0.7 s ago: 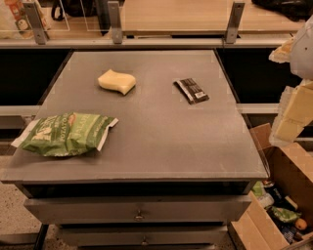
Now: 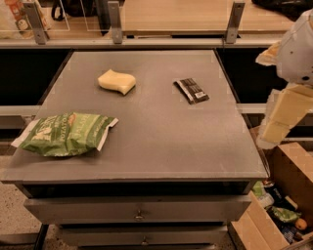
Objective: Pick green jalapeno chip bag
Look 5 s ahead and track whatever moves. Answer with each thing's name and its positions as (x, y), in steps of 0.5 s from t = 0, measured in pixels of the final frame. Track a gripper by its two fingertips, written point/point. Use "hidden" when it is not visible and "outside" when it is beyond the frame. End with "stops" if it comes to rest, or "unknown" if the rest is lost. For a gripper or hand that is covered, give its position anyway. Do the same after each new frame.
green jalapeno chip bag: (66, 134) (66, 134) (66, 134) (66, 134) (66, 134) (66, 134) (66, 134) (66, 134) (65, 133) (62, 128) (60, 124)
robot gripper with yellow fingers: (264, 145)/(258, 61) (216, 150)/(210, 67) (168, 154)/(163, 74) (131, 160)/(129, 82) (112, 164)/(110, 87) (105, 167)/(101, 91) (106, 167)/(103, 94) (100, 165)/(97, 95) (93, 159)/(89, 99) (86, 148)/(83, 105) (82, 136)/(81, 111)

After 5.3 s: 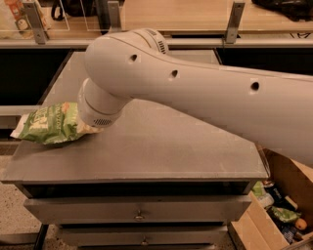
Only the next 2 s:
green jalapeno chip bag: (60, 123) (62, 121) (66, 116) (66, 111) (61, 94)
robot gripper with yellow fingers: (81, 131)/(80, 114) (82, 125)/(81, 115) (85, 114)/(83, 107) (84, 95)/(82, 88) (83, 71)/(81, 63)

